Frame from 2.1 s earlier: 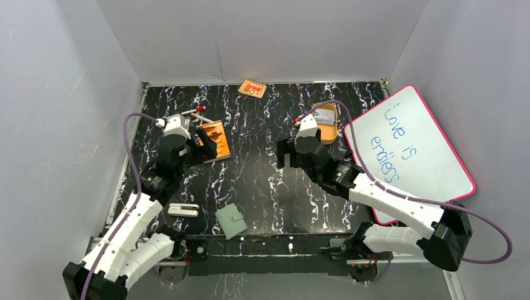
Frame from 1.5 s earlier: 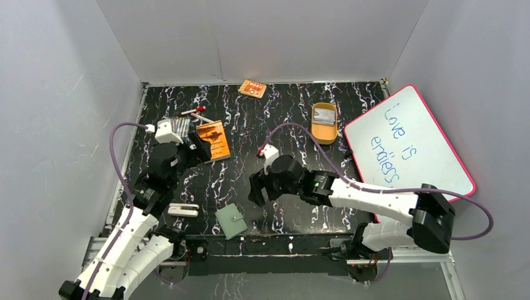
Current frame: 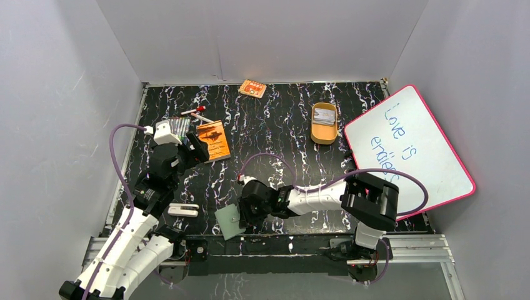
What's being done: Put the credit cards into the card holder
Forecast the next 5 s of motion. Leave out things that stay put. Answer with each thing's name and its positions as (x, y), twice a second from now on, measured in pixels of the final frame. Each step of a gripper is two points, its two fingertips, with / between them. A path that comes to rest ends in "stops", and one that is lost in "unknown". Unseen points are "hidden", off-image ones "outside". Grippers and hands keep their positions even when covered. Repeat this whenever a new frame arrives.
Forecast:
green card holder: (230, 221) (250, 206) (271, 186) (268, 189) (267, 191) (267, 191) (267, 191) (263, 192) stops
robot's left gripper: (183, 150)/(205, 142) (183, 150)/(205, 143) (193, 152)/(215, 147) (233, 182)/(247, 178) (241, 188)/(253, 184) (245, 184)/(256, 180) (233, 193)/(251, 184) (231, 189)/(247, 181) (241, 192)/(251, 187) (254, 187)/(256, 186) (253, 187)/(254, 186)
robot's right gripper: (240, 226)/(243, 225) (258, 212)/(258, 212) (278, 192)/(278, 192) (276, 195)/(277, 195) (276, 192)/(283, 191) (272, 182)/(284, 181) (269, 184)/(279, 183) (263, 183)/(271, 181) (263, 172)/(273, 169) (263, 186)/(270, 182) (261, 192)/(270, 187)

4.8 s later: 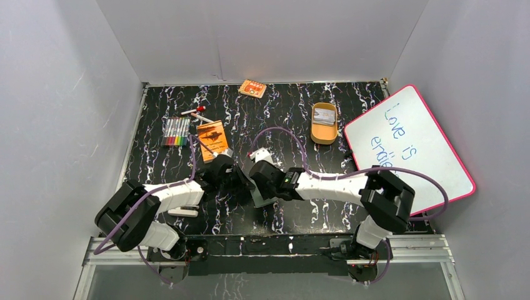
robot's right gripper: (263, 191)/(271, 187) (261, 190)/(270, 185) (262, 189)/(268, 186) (266, 188)/(267, 187) (269, 186)/(270, 186) (278, 186)/(278, 186) (267, 188)/(267, 188) (264, 187)/(264, 187) (265, 186)/(265, 186) (272, 190)/(272, 190) (270, 192)/(285, 189)

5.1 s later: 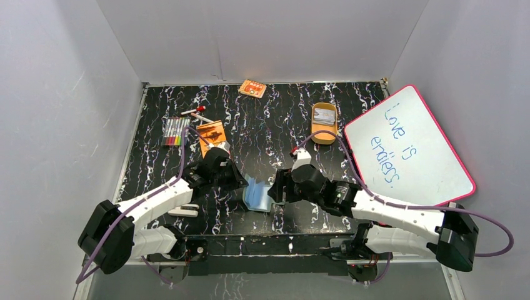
robot's right gripper: (268, 192)/(283, 189) (252, 197)/(265, 195) (246, 198)/(259, 197) (247, 200)/(256, 199) (256, 200)/(262, 199) (256, 195)/(268, 194) (244, 204)/(256, 202) (244, 203)/(252, 202) (251, 206)/(259, 205) (249, 204)/(260, 203) (248, 200)/(260, 200)

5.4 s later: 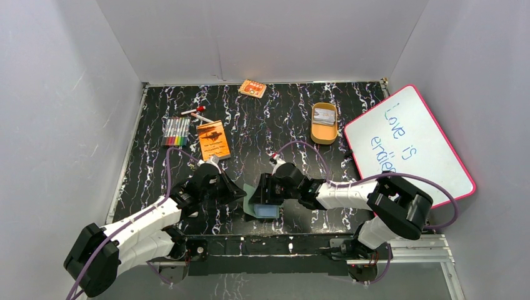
robot's left gripper: (245, 194)/(246, 193) (242, 196)/(243, 195) (236, 189)/(248, 182) (237, 187)/(250, 180) (238, 187)/(250, 180) (238, 187)/(251, 180) (238, 187)/(251, 180) (241, 184)/(253, 178) (244, 191)/(256, 185) (246, 194)/(257, 189) (248, 195)/(255, 191)
robot's right gripper: (249, 201)/(258, 201) (256, 202)/(260, 203) (258, 202)/(263, 202) (256, 198)/(262, 198) (258, 197)/(264, 197) (262, 195)/(264, 195) (264, 197)/(264, 197) (260, 196)/(260, 196) stops

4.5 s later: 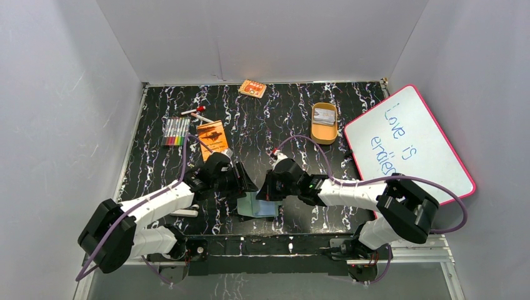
robot's left gripper: (246, 194)/(257, 189) (248, 195)/(255, 191) (245, 194)/(248, 192) (232, 188)/(246, 183) (249, 181)/(256, 178) (247, 200)/(248, 200) (240, 203)/(242, 202) (236, 201)/(237, 201) (229, 193)/(232, 192) (249, 185)/(251, 184) (244, 196)/(246, 195)
robot's right gripper: (257, 197)/(257, 197) (257, 198)/(261, 198) (260, 198)/(260, 198) (261, 199)/(261, 199) (258, 198)/(258, 198) (258, 199)/(258, 199) (250, 201)/(254, 201) (242, 204)/(248, 203) (243, 205)/(249, 204) (248, 201)/(255, 200) (267, 193)/(277, 192)

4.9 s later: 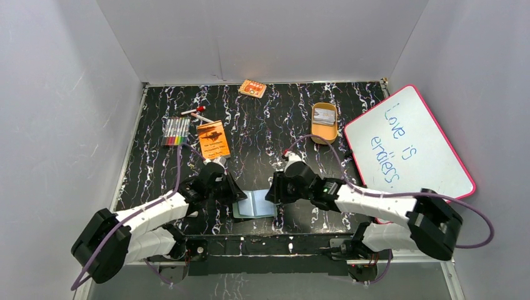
orange oval tray with cards: (325, 123) (325, 123) (325, 123) (324, 124) (322, 124) (312, 129) (300, 144) (294, 150) stops
robot's left gripper: (245, 197)/(246, 196) (244, 185)/(249, 183) (243, 186)/(248, 184) (240, 187)/(246, 185) stops
robot's right gripper: (266, 197)/(274, 196) (300, 125)/(313, 132) (309, 115)/(321, 122) (309, 122)/(320, 124) (309, 127)/(311, 127) (300, 137)/(300, 137) (292, 157)/(292, 157) (289, 161)/(291, 160) (284, 151)/(299, 146) (282, 142)/(295, 152) (287, 145)/(298, 157)

